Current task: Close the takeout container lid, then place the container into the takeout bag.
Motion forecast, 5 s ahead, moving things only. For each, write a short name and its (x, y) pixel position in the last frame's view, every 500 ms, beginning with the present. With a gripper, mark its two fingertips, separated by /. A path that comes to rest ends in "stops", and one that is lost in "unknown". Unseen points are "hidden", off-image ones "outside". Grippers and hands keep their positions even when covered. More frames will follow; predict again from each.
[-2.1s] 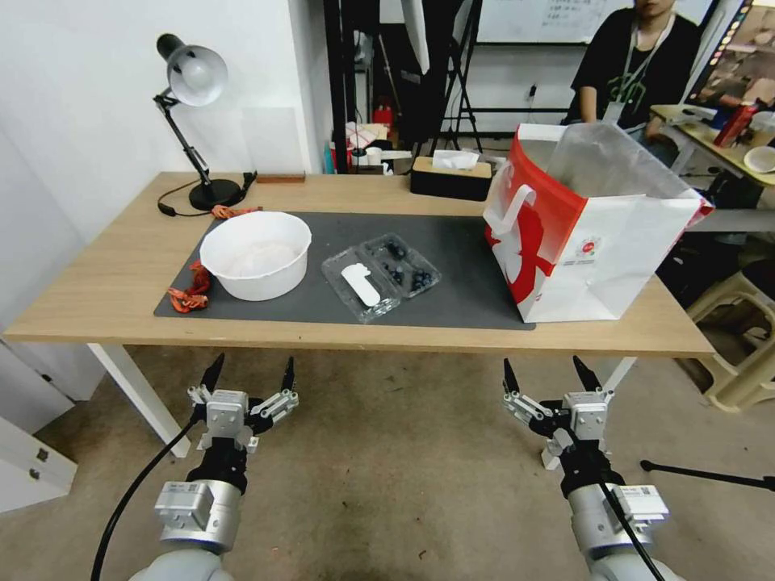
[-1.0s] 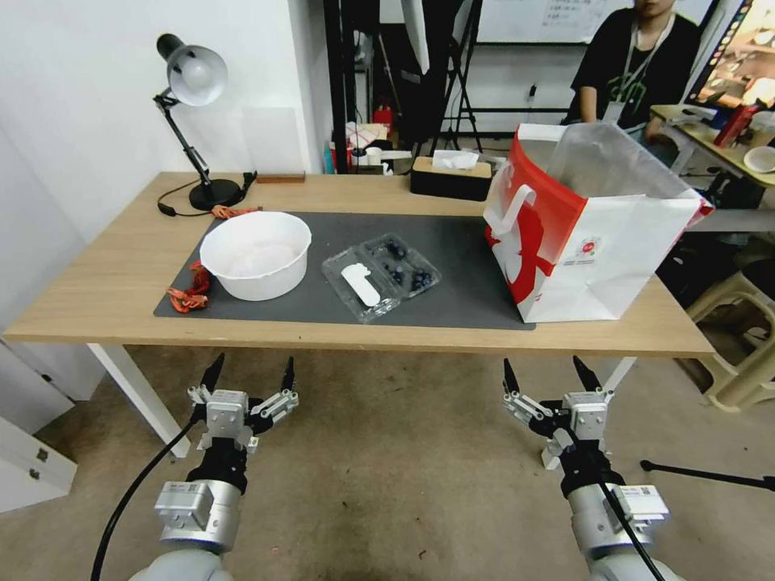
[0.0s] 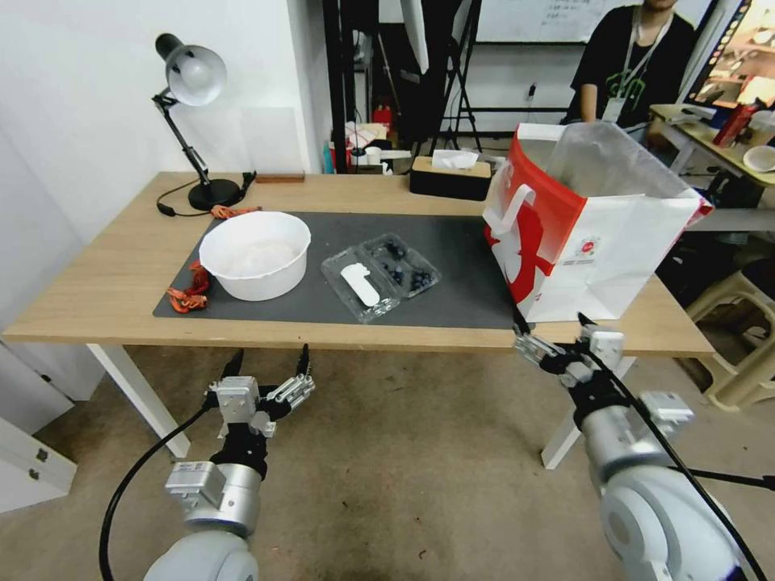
robot's left gripper: (245, 351)/(307, 347) (234, 354)/(296, 347) (228, 358)/(290, 350) stops
robot's right gripper: (575, 313)/(513, 309) (504, 285)/(452, 286) (474, 264)/(427, 264) (467, 262)/(422, 263) (473, 267)/(428, 268) (478, 270)/(432, 271) (481, 272)/(435, 273) (484, 276)/(437, 277) (480, 282)/(434, 282) (474, 284)/(428, 284) (472, 284)/(426, 284)

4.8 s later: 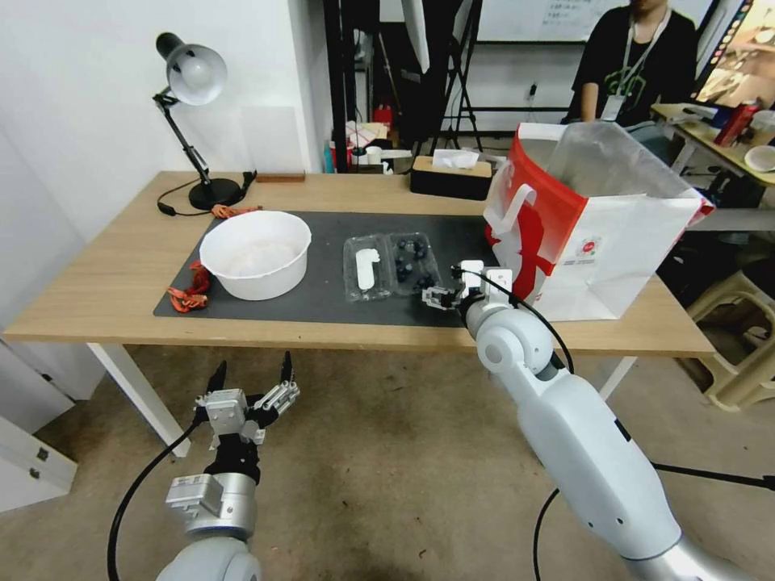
robot's left gripper: (228, 363)/(289, 354) (228, 363)/(289, 354) (229, 362)/(289, 354) (230, 362)/(290, 354) (237, 354)/(296, 347) (295, 324)/(340, 312) (366, 319)/(388, 284) (392, 310)/(407, 268) (383, 304)/(397, 262) (372, 296)/(389, 257) (375, 268)/(403, 240)
robot's right gripper: (473, 284)/(426, 284) (470, 265)/(421, 264) (529, 248)/(466, 255) (556, 339)/(484, 345) (549, 364)/(481, 368) (549, 366)/(482, 368) (555, 372)/(488, 372) (564, 372)/(496, 370) stops

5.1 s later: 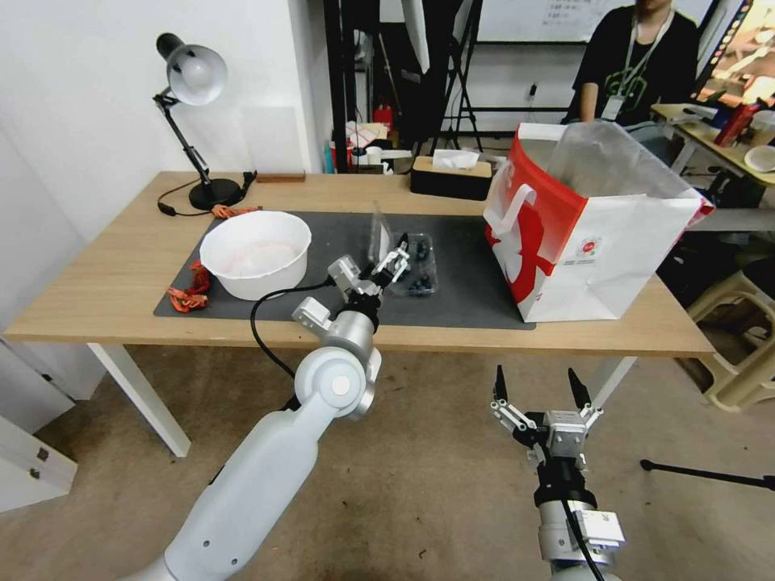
robot's left gripper: (378, 260)/(409, 234) (399, 248)/(427, 218) (411, 265)/(430, 227) (414, 275)/(428, 252) (419, 275)/(421, 272) (423, 273)/(423, 273) (422, 273)/(422, 273) (420, 273)/(420, 273) (418, 271)/(418, 271) (409, 269)/(409, 268) (363, 254)/(375, 250)
robot's right gripper: (568, 370)/(500, 368) (573, 371)/(504, 368) (572, 372)/(504, 369) (568, 372)/(500, 369) (578, 341)/(512, 335) (549, 312)/(498, 298) (497, 283)/(459, 263) (468, 265)/(433, 244) (438, 268)/(417, 255) (429, 264)/(426, 262) (429, 264)/(428, 264)

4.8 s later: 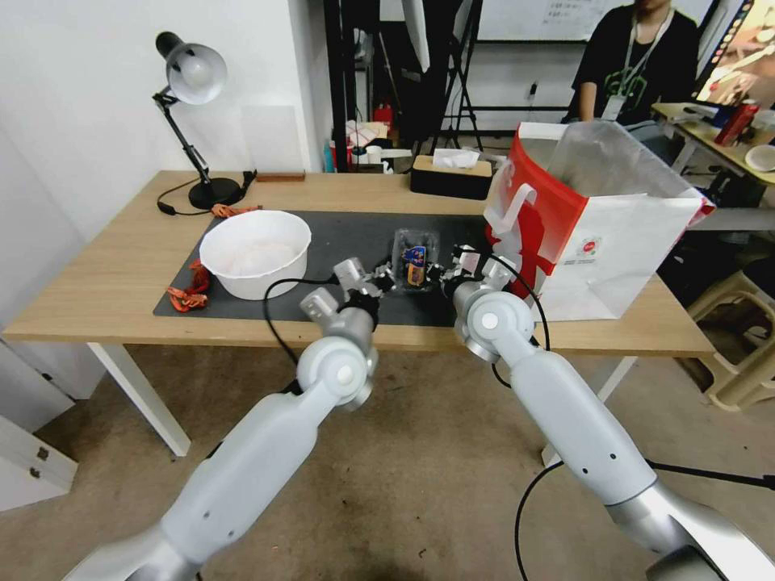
clear plastic blueberry container: (415, 261) (415, 261) (415, 261) (414, 254) (438, 184) (534, 130) hidden hidden hidden hidden hidden
robot's left gripper: (385, 258)/(389, 256) (315, 261)/(347, 260) (252, 300)/(308, 304) (238, 346)/(294, 347) (235, 344)/(291, 344) (239, 341)/(294, 342) (243, 340)/(299, 341) (241, 338)/(297, 339) (241, 340)/(296, 340) stops
robot's right gripper: (429, 264)/(428, 264) (429, 263)/(429, 263) (429, 261)/(429, 261) (429, 258)/(428, 258) (443, 194)/(443, 194) (609, 75)/(609, 74) (637, 146)/(628, 138) (647, 81)/(625, 46) (547, 179)/(489, 195) (553, 288)/(487, 303) (551, 346)/(488, 352)

